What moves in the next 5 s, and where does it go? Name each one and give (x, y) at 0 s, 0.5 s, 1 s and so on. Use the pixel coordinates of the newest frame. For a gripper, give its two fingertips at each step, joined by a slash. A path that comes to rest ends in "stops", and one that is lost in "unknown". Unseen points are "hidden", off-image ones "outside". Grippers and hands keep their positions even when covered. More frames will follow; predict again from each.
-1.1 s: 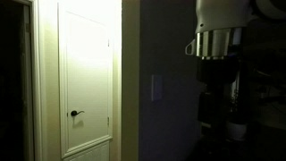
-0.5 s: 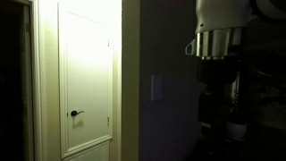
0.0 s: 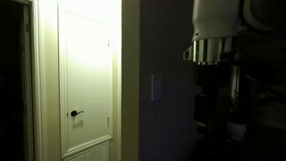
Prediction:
black robot gripper: (201, 133)/(202, 132) (187, 135)/(189, 135) (180, 134)/(182, 133) (177, 124)/(178, 124) (173, 114)/(175, 114) (170, 104)/(171, 104) (168, 95)/(169, 94) (166, 87)/(167, 86) (162, 86)/(163, 86) (160, 87)/(161, 87) (175, 103)/(176, 103)

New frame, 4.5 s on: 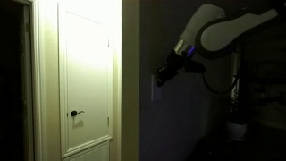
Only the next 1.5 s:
black robot gripper: (159, 86)/(160, 85) (174, 102)/(175, 101) (189, 118)/(191, 117) (203, 133)/(205, 132)

